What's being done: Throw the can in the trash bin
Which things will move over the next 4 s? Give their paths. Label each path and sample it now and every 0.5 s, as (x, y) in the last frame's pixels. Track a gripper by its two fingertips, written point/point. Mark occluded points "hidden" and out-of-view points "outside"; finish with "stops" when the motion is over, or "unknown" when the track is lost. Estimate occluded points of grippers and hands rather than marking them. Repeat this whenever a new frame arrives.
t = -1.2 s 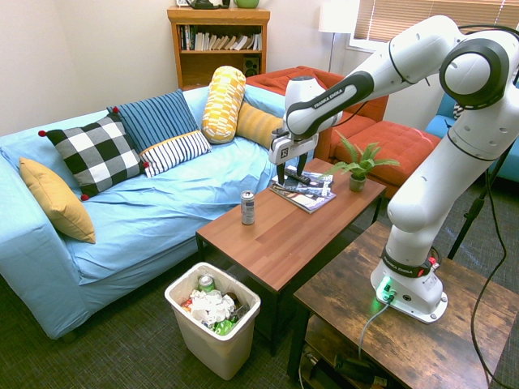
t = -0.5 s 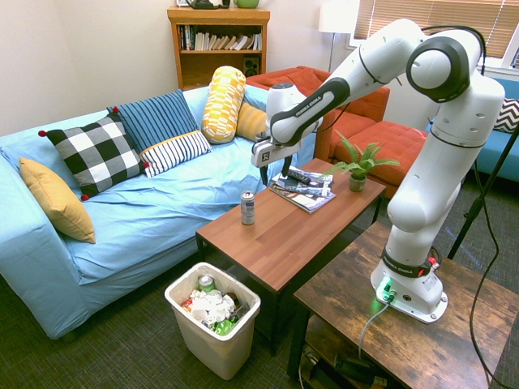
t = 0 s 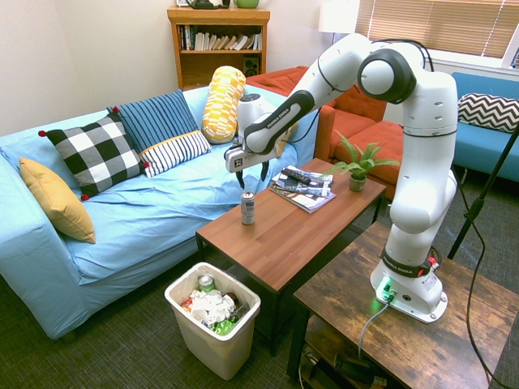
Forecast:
silver drink can: (247, 207) (247, 207) (247, 207) (247, 208) (248, 207) (235, 206) (211, 216) (206, 243) (204, 260)
robot gripper: (242, 189)/(263, 181) (240, 195)/(259, 188) (238, 205)/(257, 198) (239, 209)/(258, 202) (242, 208)/(255, 202) (229, 209)/(240, 202) (205, 219)/(216, 212) (200, 247)/(211, 239) (196, 264)/(208, 256)

